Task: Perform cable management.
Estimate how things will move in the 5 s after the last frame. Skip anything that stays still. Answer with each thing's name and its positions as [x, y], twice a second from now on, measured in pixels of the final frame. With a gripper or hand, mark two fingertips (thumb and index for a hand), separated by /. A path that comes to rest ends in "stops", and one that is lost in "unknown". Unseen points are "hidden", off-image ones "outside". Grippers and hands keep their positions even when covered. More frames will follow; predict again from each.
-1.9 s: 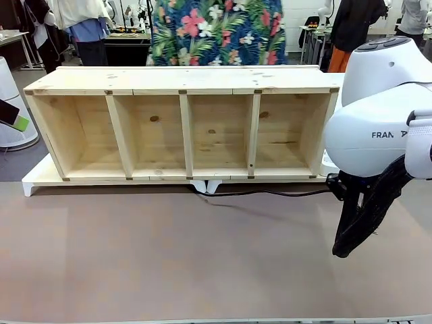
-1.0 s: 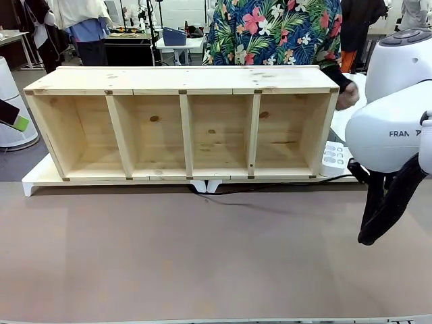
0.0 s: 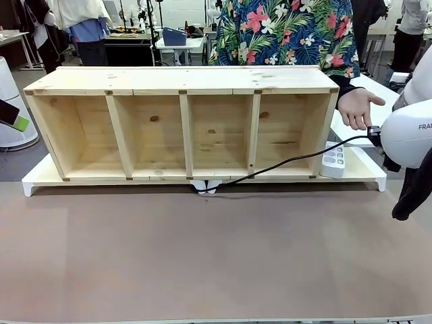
human hand: [384, 103]/[369, 127] [380, 107]/[365, 133] [376, 111]/[361, 138] [375, 114]/[359, 141] [371, 115]/[357, 141] [357, 120]/[349, 135] [354, 120]/[347, 127] [353, 119]/[346, 127] [352, 119]/[345, 126] [352, 120]/[349, 127] [351, 122]/[355, 128]
robot's right gripper: [389, 153]/[382, 152] [374, 139]/[369, 138] [366, 130]/[361, 129] [366, 131]/[360, 130] [366, 131]/[360, 130] [364, 131]/[359, 130] [364, 131]/[358, 131] [366, 131]/[358, 129] [376, 132]/[351, 129] [381, 132]/[348, 127] [382, 131]/[348, 126]

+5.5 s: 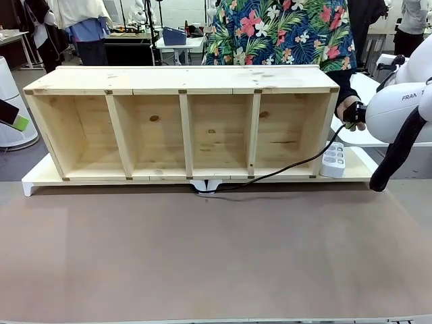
black power cable with plug: [300, 163] [301, 157] [303, 177] [317, 211] [314, 226] [308, 230] [302, 232] [298, 234] [298, 232] [298, 232] [293, 229]
human hand: [350, 124]/[360, 129] [365, 129]/[374, 132] [379, 144]/[387, 142] outside outside outside [342, 134]/[351, 132] [344, 127]/[360, 130] [337, 139]/[358, 143] [331, 142]/[352, 152] [329, 142]/[345, 151]

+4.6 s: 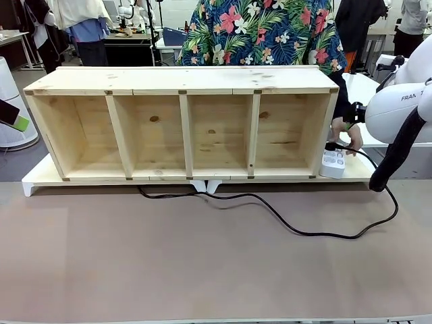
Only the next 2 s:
black power cable with plug: [298, 232] [292, 228] stops
human hand: [330, 142]/[351, 153] [328, 142]/[344, 150] [328, 143]/[342, 151] [330, 142]/[337, 147] outside

